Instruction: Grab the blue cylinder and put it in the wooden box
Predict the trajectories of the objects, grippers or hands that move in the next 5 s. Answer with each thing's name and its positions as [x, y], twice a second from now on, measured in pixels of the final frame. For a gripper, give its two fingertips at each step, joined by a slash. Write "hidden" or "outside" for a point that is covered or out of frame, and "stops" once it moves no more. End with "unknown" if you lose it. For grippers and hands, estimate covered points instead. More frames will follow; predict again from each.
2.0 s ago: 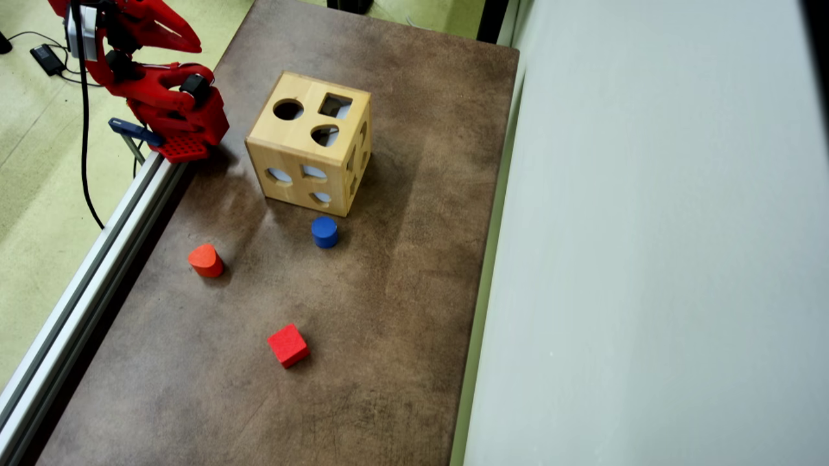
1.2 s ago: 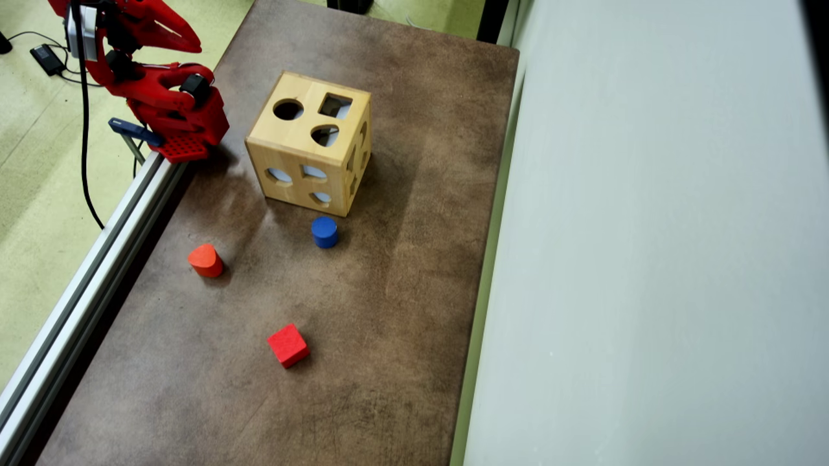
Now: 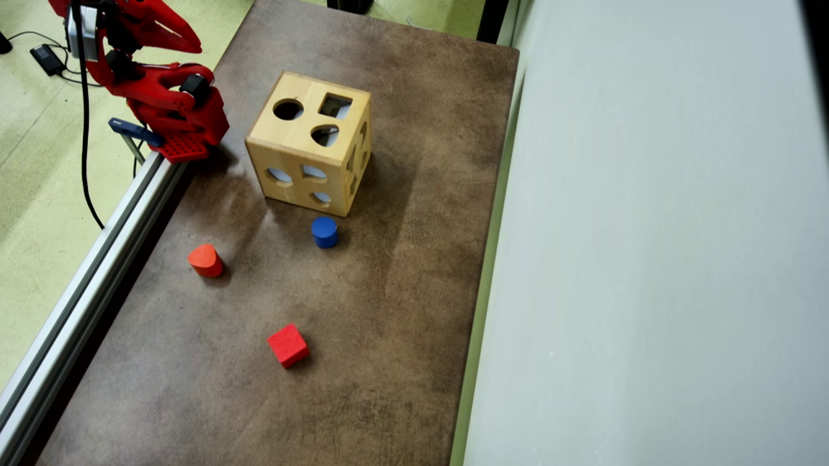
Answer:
gripper: [214, 49]/[213, 50] [252, 86]/[252, 87] [288, 148]/[287, 148] [304, 210]/[303, 211] [321, 216]/[320, 217] [333, 215]/[332, 216] [319, 211]/[304, 231] [317, 212]/[293, 236] stops

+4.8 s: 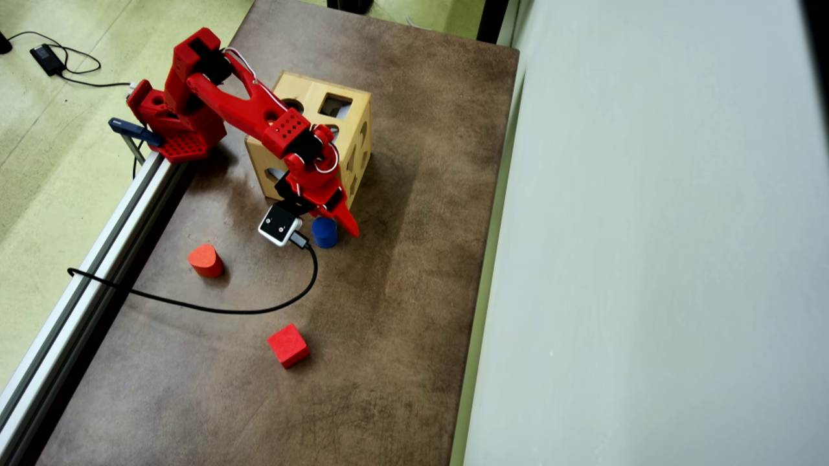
blue cylinder: [325, 233] [325, 233] [325, 233] [324, 233] [322, 233] [321, 233] [311, 206] [301, 176] [295, 131] [302, 100] [290, 99]
gripper: [313, 216]/[289, 239] [307, 212]/[283, 235] [305, 213]/[281, 236] [303, 218]/[280, 241] [305, 220]/[285, 238] [305, 219]/[294, 230] [314, 214]/[302, 225] [300, 171]/[287, 183] [294, 127]/[284, 141] [296, 101]/[291, 115] [282, 98]/[279, 113]

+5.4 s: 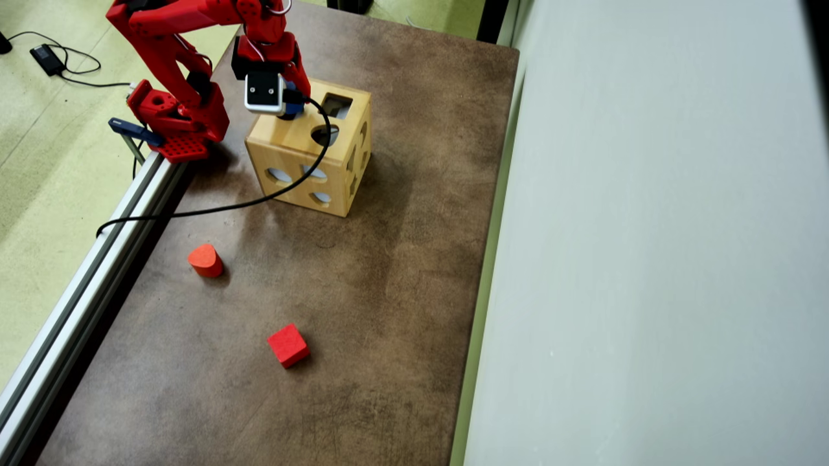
gripper: [281, 99]/[277, 113] [280, 100]/[276, 114] [280, 100]/[276, 114] [278, 99]/[275, 113] [278, 99]/[275, 113] [277, 98]/[273, 112] [275, 98]/[269, 122] [271, 82]/[264, 107] [235, 47]/[226, 71] [215, 51]/[195, 74] [212, 51]/[192, 73]

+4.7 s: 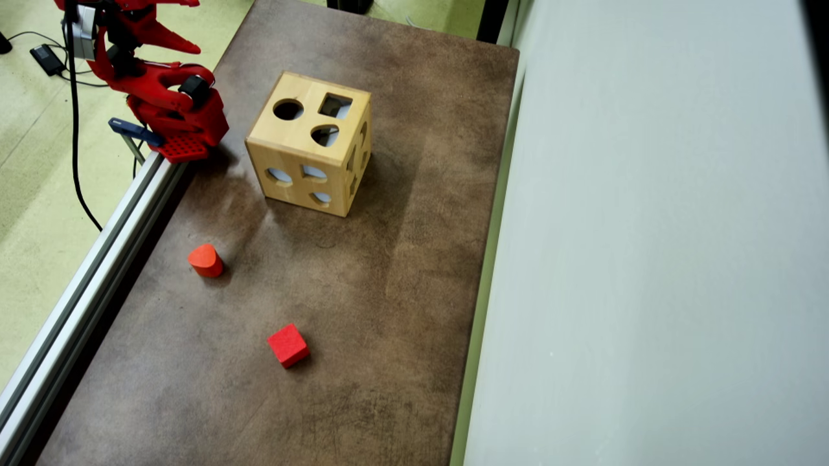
gripper: [214, 52]/[194, 75] [213, 51]/[201, 64] [211, 50]/[210, 50] [184, 18]/[183, 19] [213, 54]/[213, 55] [213, 54]/[213, 55] [214, 44]/[214, 45] [218, 44]/[217, 45] [228, 51]/[227, 52] stops

